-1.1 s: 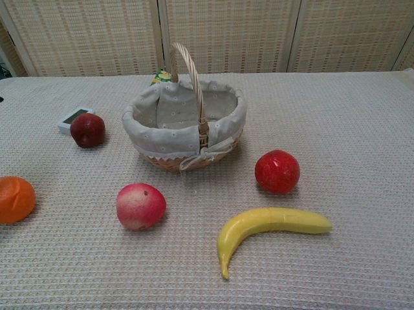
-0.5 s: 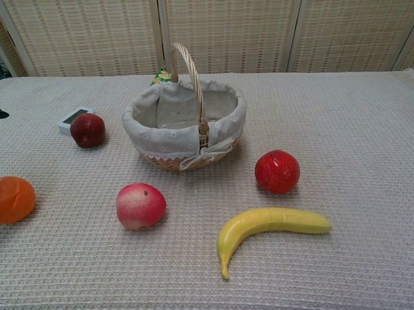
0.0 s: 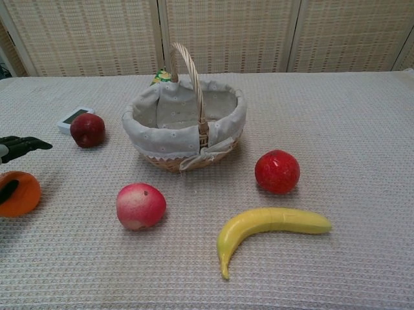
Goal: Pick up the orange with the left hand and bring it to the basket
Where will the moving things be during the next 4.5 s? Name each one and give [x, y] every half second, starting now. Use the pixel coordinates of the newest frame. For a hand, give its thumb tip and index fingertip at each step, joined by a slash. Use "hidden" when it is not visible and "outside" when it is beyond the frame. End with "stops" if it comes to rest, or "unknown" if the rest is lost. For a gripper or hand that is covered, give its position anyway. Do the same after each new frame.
orange: [17, 194] [15, 197] [10, 202] [11, 201] [12, 180] [7, 134] [101, 95] [150, 88] [178, 100] [214, 119]
left robot hand: [16, 182]/[51, 147] [9, 195]/[46, 158] [0, 216]/[36, 167] [5, 225]/[41, 169] [8, 194]/[28, 160] [5, 150]/[20, 115] [104, 110]/[115, 75] [155, 103]/[166, 55] [151, 101]/[167, 35] [141, 99]/[158, 34]

